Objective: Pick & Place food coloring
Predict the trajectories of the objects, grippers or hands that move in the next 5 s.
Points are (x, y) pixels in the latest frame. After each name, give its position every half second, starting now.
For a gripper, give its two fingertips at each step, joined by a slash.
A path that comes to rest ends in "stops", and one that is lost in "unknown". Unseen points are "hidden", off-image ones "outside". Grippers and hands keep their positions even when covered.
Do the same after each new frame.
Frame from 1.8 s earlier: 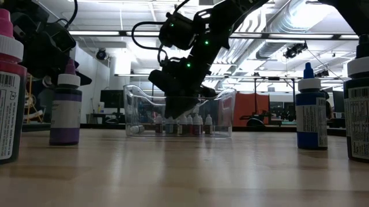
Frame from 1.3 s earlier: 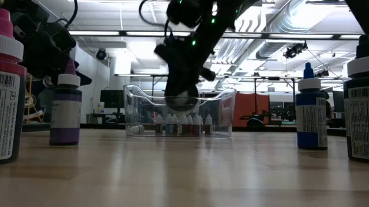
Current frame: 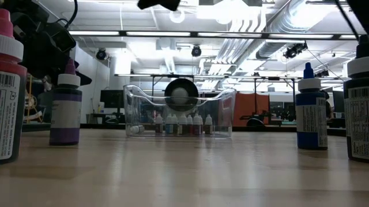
purple food coloring bottle: (66, 106) (66, 106) (66, 106) (66, 106) (66, 106) (66, 106) (66, 106) (66, 106) (64, 106) (63, 104) (97, 64)
robot's right gripper: outside/(140, 6) (90, 18)/(93, 27) (82, 43)/(91, 55) (69, 56)/(82, 67) (60, 76)/(76, 84) (51, 73)/(68, 82) (54, 75)/(69, 83) (58, 78)/(68, 83) (61, 80)/(69, 84) (57, 75)/(66, 80) (89, 35)/(96, 43)

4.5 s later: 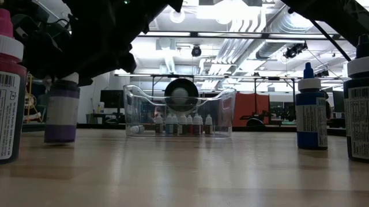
purple food coloring bottle: (63, 104) (97, 64) (141, 43) (177, 42) (182, 43) (175, 50) (180, 71) (196, 85) (208, 98) (209, 105) (209, 108)
robot's right gripper: (57, 75)/(66, 80) (89, 35)/(96, 43) (131, 17)/(138, 23) (178, 28)/(184, 31) (179, 29)/(186, 31) (159, 28)/(167, 32) (185, 57)/(192, 59) (202, 72)/(208, 73) (203, 85)/(209, 85) (201, 91)/(208, 91) (203, 93)/(210, 94)

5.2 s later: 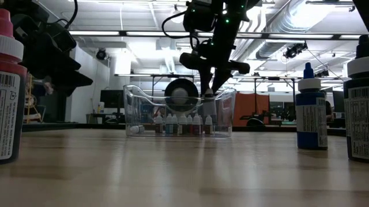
robot's right gripper: (203, 93)/(210, 94) (203, 96)/(210, 96) (204, 102)/(211, 102) (201, 102)/(213, 102) (202, 93)/(215, 94) (212, 62)/(223, 65) (244, 40)/(256, 46) (282, 47)/(296, 53) (290, 54)/(307, 59) (298, 62)/(322, 66) (298, 87)/(324, 90)

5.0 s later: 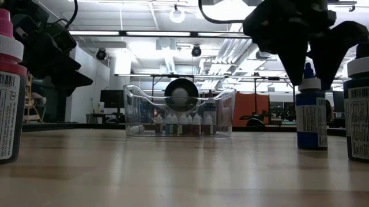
blue food coloring bottle: (311, 110) (311, 110) (311, 110) (310, 110) (295, 93) (237, 39) (196, 41) (206, 76) (209, 85) (214, 100) (215, 111)
robot's right gripper: (297, 87)/(323, 90) (302, 87)/(321, 90) (298, 87)/(315, 90) (305, 92)/(317, 95) (294, 75)/(304, 79) (240, 24)/(249, 30) (199, 28)/(206, 33) (207, 63)/(213, 65) (211, 72)/(217, 73) (218, 90)/(224, 91) (216, 101)/(222, 101)

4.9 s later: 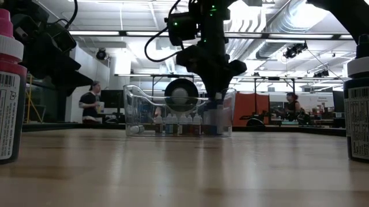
robot's right gripper: (215, 100)/(222, 101) (214, 100)/(222, 100) (214, 90)/(224, 91) (223, 44)/(232, 51) outside/(289, 5) outside (362, 30)/outside (354, 58)/outside (348, 68)/outside (355, 68)/outside (362, 68)/outside

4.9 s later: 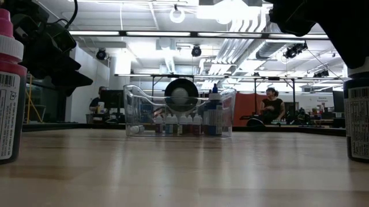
black food coloring bottle: (364, 103) (366, 103) (367, 103) (364, 103) (346, 93) (266, 42) (195, 9) (167, 31) (165, 75) (170, 87) (179, 103)
robot's right gripper: (361, 68)/outside (366, 68)/outside (366, 68)/outside (360, 69)/outside (353, 65)/(365, 69) (277, 10)/(287, 17) outside (174, 13)/(180, 19) (171, 58)/(175, 61) (176, 71)/(177, 73) (180, 87)/(181, 89)

